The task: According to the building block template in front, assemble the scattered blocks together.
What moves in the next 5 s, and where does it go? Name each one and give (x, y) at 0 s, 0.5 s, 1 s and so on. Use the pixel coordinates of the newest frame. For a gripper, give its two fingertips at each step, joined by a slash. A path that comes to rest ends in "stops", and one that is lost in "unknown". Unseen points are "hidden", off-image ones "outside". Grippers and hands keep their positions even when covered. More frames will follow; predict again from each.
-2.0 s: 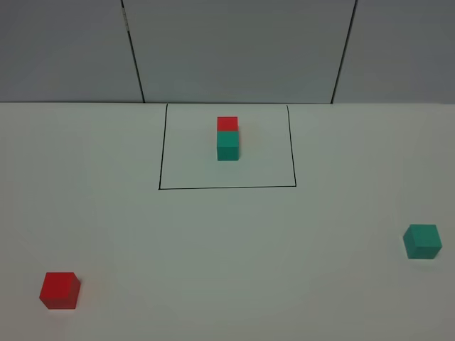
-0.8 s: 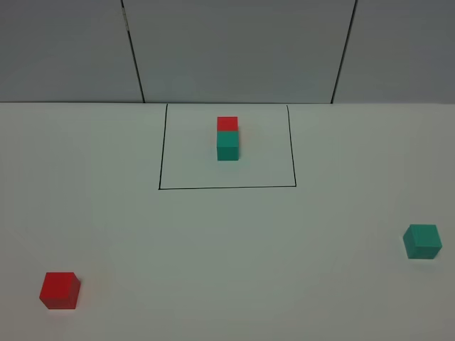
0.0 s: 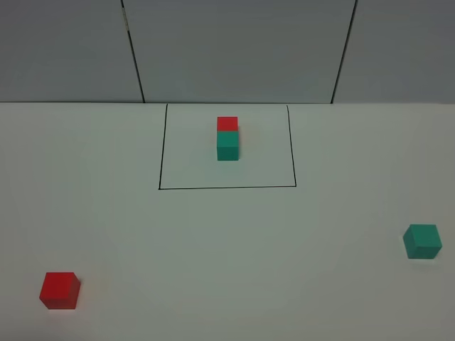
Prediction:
left gripper: outside outside outside outside (31, 294)/(35, 237) (40, 303)/(45, 248) (43, 309)/(51, 256) (45, 315)/(54, 263) (47, 314)/(56, 263) (49, 312)/(57, 264) (50, 310)/(57, 269)

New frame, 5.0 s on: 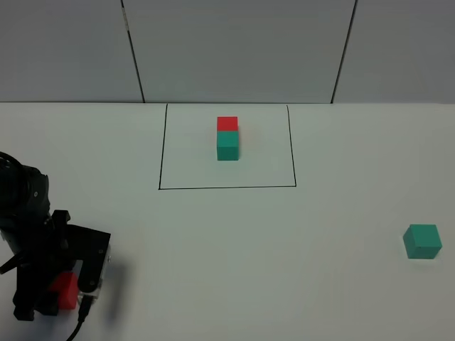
red cube: (60, 291) (60, 290) (69, 272) (112, 236) (170, 220) (213, 224) (213, 229) (214, 233) stops
left gripper: (50, 310)/(57, 269) (51, 307)/(57, 275) (59, 288)/(65, 261) (101, 252)/(107, 226) (161, 236)/(165, 211) (207, 240)/(209, 215) (208, 244)/(210, 219) (209, 248)/(210, 223) (209, 251)/(210, 226) (208, 256)/(210, 221) (207, 261)/(210, 215)

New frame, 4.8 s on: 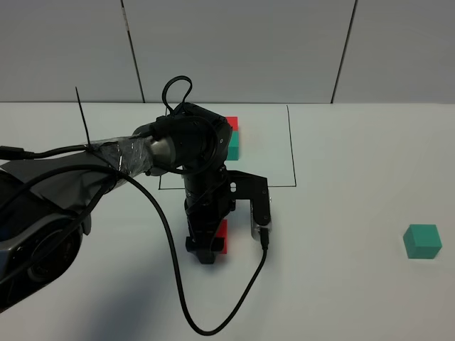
left gripper: (208, 261)/(210, 215) (207, 260)/(210, 215) (207, 250)/(210, 207) (214, 236)/(215, 193) (212, 223)/(213, 180) (201, 213)/(203, 171) (189, 202)/(192, 161) (174, 183)/(177, 145) (155, 154)/(159, 118) (141, 164)/(144, 127) (117, 167)/(117, 129)

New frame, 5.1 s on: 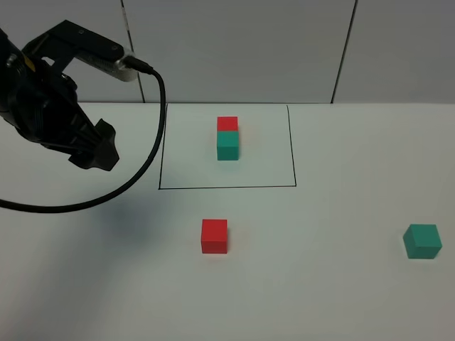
left gripper: (111, 166)/(109, 128) (100, 168)/(97, 128) (73, 168)/(67, 127) (51, 191)/(39, 151) outside outside outside outside outside outside outside

